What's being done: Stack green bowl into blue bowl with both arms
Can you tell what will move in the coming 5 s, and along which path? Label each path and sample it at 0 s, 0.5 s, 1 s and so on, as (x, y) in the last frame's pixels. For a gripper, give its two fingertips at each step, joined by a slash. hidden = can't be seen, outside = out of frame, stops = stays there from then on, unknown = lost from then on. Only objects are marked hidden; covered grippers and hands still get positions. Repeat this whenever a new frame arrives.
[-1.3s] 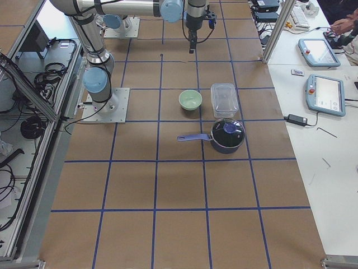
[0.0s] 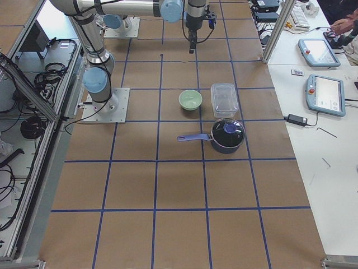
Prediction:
right gripper: (191, 53)/(192, 50) (191, 54)/(192, 50) (191, 54)/(192, 51) (192, 56)/(193, 52) (194, 69)/(195, 65) (197, 82)/(198, 78) (199, 93)/(200, 89) (198, 95)/(200, 92) (198, 98)/(200, 95) (198, 100)/(201, 97) (200, 97)/(202, 95)
left gripper: outside outside outside outside outside outside (193, 23)/(194, 20) (193, 23)/(194, 20) (193, 22)/(195, 20) (194, 26)/(195, 24) (197, 38)/(198, 36)

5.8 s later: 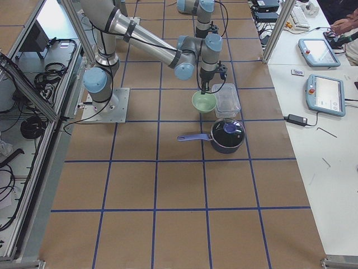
green bowl: (204, 101) (204, 101) (204, 101) (204, 100) (206, 91) (207, 80) (207, 66) (206, 53) (202, 50) (200, 51) (199, 53)
right gripper: (203, 94)/(204, 92) (203, 94)/(204, 92) (203, 95)/(204, 92) (203, 94)/(204, 91) (205, 84)/(206, 82) (206, 73)/(207, 71) (206, 60)/(206, 57) (206, 47)/(206, 45) (203, 43)/(203, 41) stops
left gripper: (200, 57)/(201, 55) (201, 54)/(202, 51) (201, 51)/(202, 48) (202, 48)/(203, 44) outside outside outside outside outside outside outside

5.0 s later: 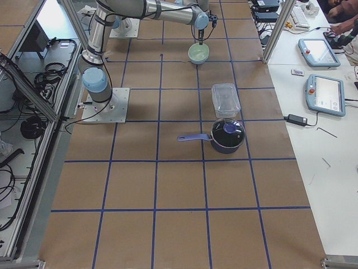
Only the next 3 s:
right gripper: (201, 45)/(201, 43) (203, 47)/(203, 44) (209, 50)/(209, 46) (213, 53)/(214, 49) (204, 54)/(205, 51) (198, 54)/(199, 51) (195, 53)/(196, 50)

